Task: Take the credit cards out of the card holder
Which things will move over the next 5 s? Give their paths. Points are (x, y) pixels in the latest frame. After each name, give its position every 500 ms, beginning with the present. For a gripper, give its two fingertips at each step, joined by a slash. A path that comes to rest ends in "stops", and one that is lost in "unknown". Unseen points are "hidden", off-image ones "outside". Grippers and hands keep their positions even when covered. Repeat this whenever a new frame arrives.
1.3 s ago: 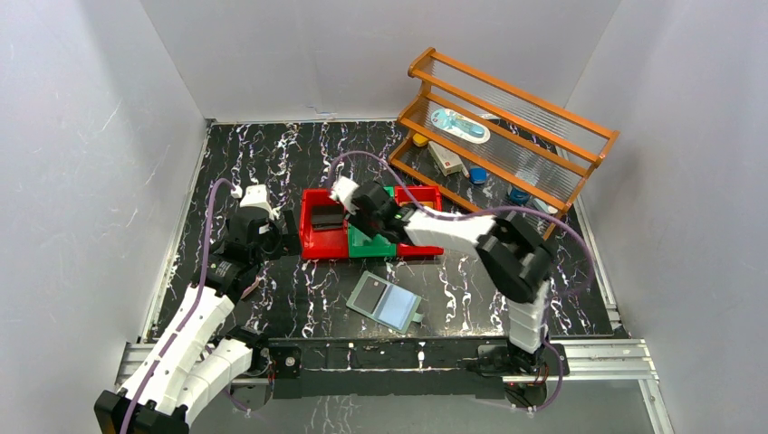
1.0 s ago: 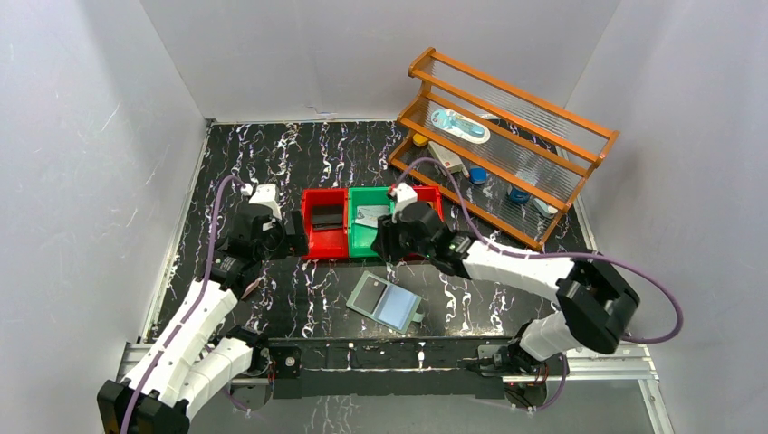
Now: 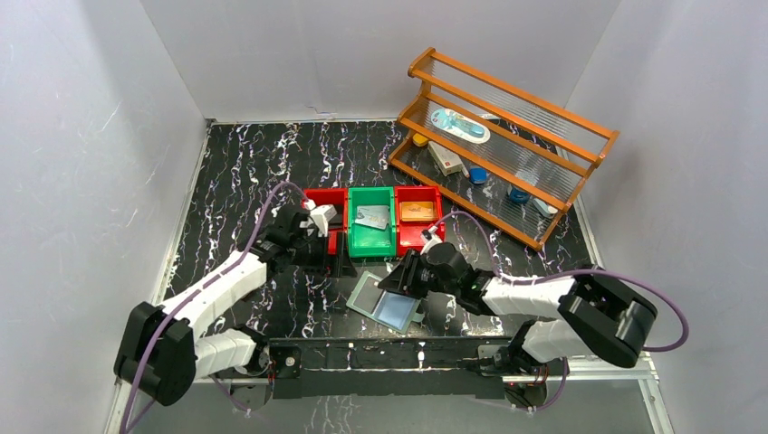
black credit card: (370, 294) (370, 294) (370, 295) (370, 295) (371, 295) (373, 296) (375, 298) (380, 299) stops
left gripper: (355, 276)/(342, 235) (359, 281)/(349, 240) (364, 286)/(357, 246) (367, 291)/(364, 251) (369, 294)/(364, 256) (371, 297)/(365, 260) (372, 299)/(365, 263) (372, 301)/(365, 265) (374, 301)/(369, 265) (377, 302)/(374, 266) (380, 302)/(379, 266)
right gripper: (378, 285)/(403, 294) (378, 290)/(400, 297) (377, 294)/(397, 300) (377, 297)/(395, 303) (376, 296)/(395, 303) (379, 296)/(395, 303) (385, 298)/(397, 304) (390, 300)/(397, 305) stops

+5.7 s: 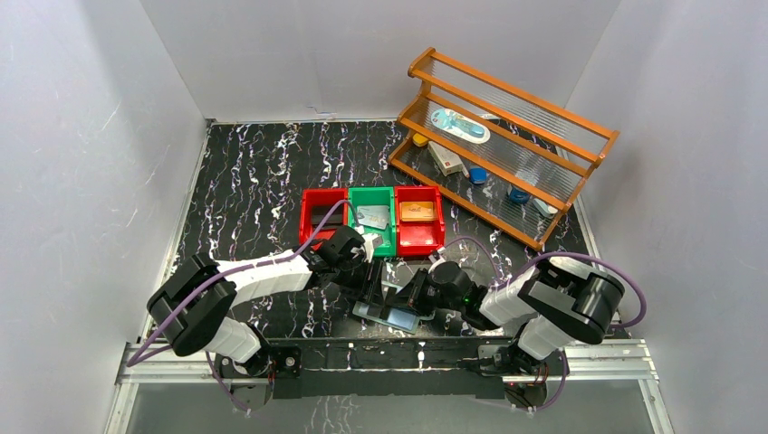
black credit card: (385, 302) (385, 302) (396, 302) (400, 298) (393, 296) (387, 291) (385, 288) (384, 287) hidden hidden hidden
left gripper: (380, 303)/(380, 267) (380, 303)/(379, 269) (379, 303)/(378, 267) (381, 288)/(368, 247) (384, 286)/(365, 251) (386, 284)/(375, 273) (384, 284)/(378, 276) (371, 272)/(370, 265) (340, 241)/(346, 234) (329, 225)/(336, 217) (332, 224)/(334, 215)
right gripper: (391, 301)/(396, 306) (391, 301)/(396, 306) (404, 301)/(407, 306) (407, 297)/(410, 301) (400, 294)/(404, 299) (392, 289)/(397, 294) (392, 287)/(397, 293) (394, 285)/(403, 293) (400, 284)/(417, 297) (404, 283)/(424, 299) (407, 282)/(428, 300)

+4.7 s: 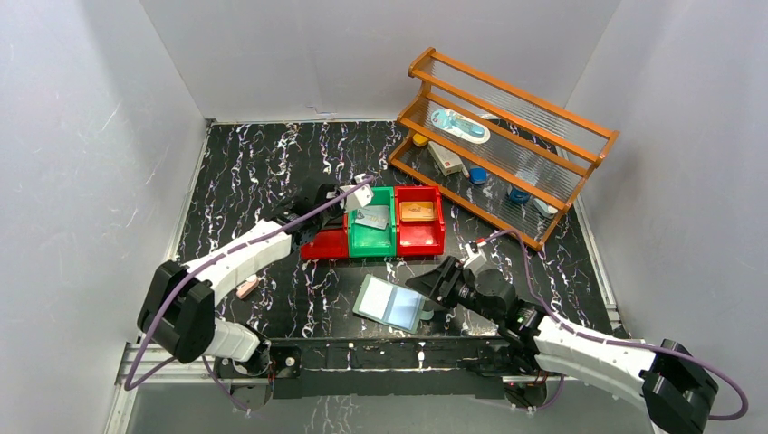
left gripper: (332, 224)/(335, 216) (331, 223)/(334, 215) (331, 223)/(334, 213) (329, 228)/(342, 212) (333, 242)/(353, 225) (351, 260)/(355, 235) (371, 275)/(360, 236) (381, 292)/(372, 245) (381, 299)/(375, 254) (378, 304)/(375, 264) (376, 307)/(373, 269)
right gripper: (406, 282)/(426, 299) (408, 282)/(430, 300) (410, 280)/(432, 302) (410, 283)/(430, 305) (405, 284)/(426, 301) (398, 293)/(419, 306) (398, 306)/(416, 321) (398, 305)/(416, 321) (399, 305)/(416, 322) (393, 303)/(410, 325) (391, 303)/(408, 323)

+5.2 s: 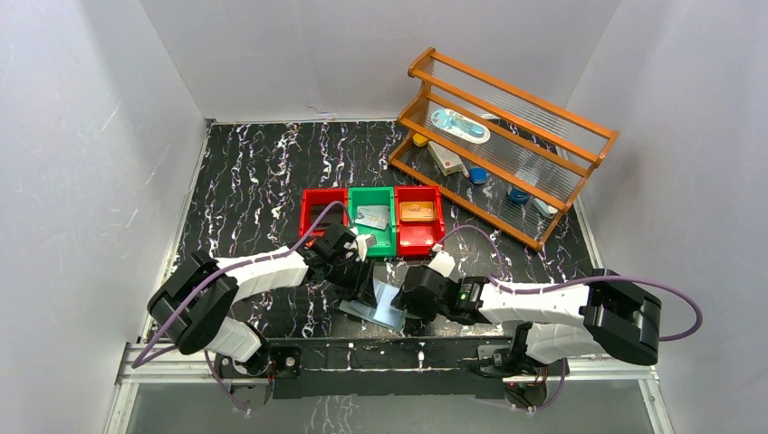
pale green card holder: (377, 303) (377, 303) (379, 305) (377, 305) (373, 305) (366, 305) (363, 305) (360, 306) stops
left gripper: (376, 307)/(372, 270) (372, 301)/(366, 273) (368, 303)/(361, 275) (365, 303)/(358, 277) (363, 304)/(355, 278) (362, 308)/(355, 280) (363, 309)/(356, 281) (364, 311)/(357, 282) (359, 307)/(352, 276) (348, 300)/(341, 265) (338, 293)/(331, 253)
right gripper: (391, 303)/(408, 321) (392, 304)/(409, 321) (392, 305)/(409, 321) (392, 306)/(409, 323) (390, 306)/(405, 322) (386, 307)/(399, 321) (377, 286)/(390, 312) (375, 294)/(390, 312) (380, 303)/(395, 313) (385, 298)/(399, 310) (390, 294)/(402, 308)

